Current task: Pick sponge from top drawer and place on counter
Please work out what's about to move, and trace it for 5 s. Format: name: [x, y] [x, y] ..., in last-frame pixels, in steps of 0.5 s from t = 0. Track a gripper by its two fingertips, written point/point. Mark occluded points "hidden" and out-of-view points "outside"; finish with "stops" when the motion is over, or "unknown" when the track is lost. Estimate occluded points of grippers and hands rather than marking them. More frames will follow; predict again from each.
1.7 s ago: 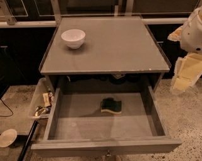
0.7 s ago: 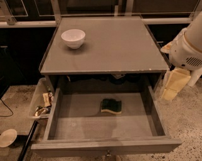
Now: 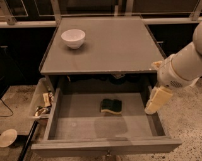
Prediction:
robot gripper: [148, 113]/[151, 65] [141, 118]/[145, 76] [137, 121]/[141, 81] [133, 123]/[139, 83] [128, 124]/[133, 86] [121, 123]/[126, 88] [116, 124]/[120, 90] [113, 124]/[116, 92] [110, 121]/[115, 95] [110, 116]/[113, 99] [110, 114]/[113, 99]

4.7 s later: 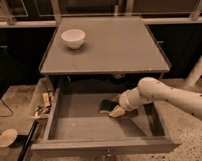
green and yellow sponge: [110, 107] [111, 106] [112, 105] [114, 102] [117, 96] [118, 91] [118, 79] [117, 68] [117, 66] [116, 55] [116, 47]
robot gripper: [110, 115]/[113, 100] [111, 113]/[114, 99] [112, 112]/[114, 97] [114, 109]/[116, 94] [117, 104]/[118, 88] [119, 99]/[120, 82] [118, 87]/[118, 69] [118, 77]/[117, 58] [117, 75]/[116, 55] [117, 63]/[116, 45] [117, 55]/[116, 39]

